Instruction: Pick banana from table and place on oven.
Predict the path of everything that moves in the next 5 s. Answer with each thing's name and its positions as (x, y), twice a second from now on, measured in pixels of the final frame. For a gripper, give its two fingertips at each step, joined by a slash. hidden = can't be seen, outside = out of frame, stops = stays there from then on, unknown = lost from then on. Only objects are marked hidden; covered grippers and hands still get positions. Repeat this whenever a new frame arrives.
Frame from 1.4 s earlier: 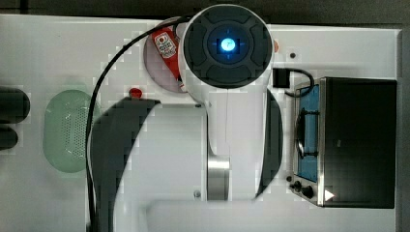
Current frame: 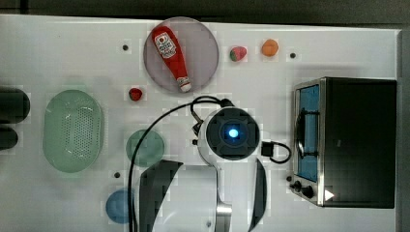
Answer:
peeled yellow banana: hidden (211, 139) (211, 140) (211, 145) (214, 144) (212, 141) (218, 145) (245, 141) (313, 147) hidden hidden
gripper: (227, 165)/(205, 137) (231, 147)/(213, 123) (230, 149)/(214, 127) (222, 152)/(210, 135) (222, 143)/(218, 137) (218, 137)/(212, 130) (223, 145)/(214, 134) (257, 145)/(248, 131) (328, 151)/(320, 140) (371, 166)/(361, 157) (381, 162)/(362, 148)

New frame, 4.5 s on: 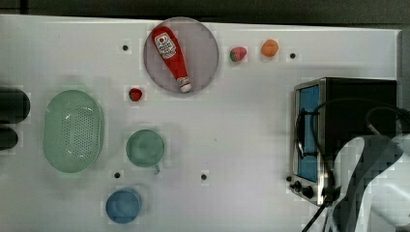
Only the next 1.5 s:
gripper: (369, 166)/(360, 157) (381, 162)/(362, 148) (388, 163)/(356, 141) (363, 138)/(326, 120)

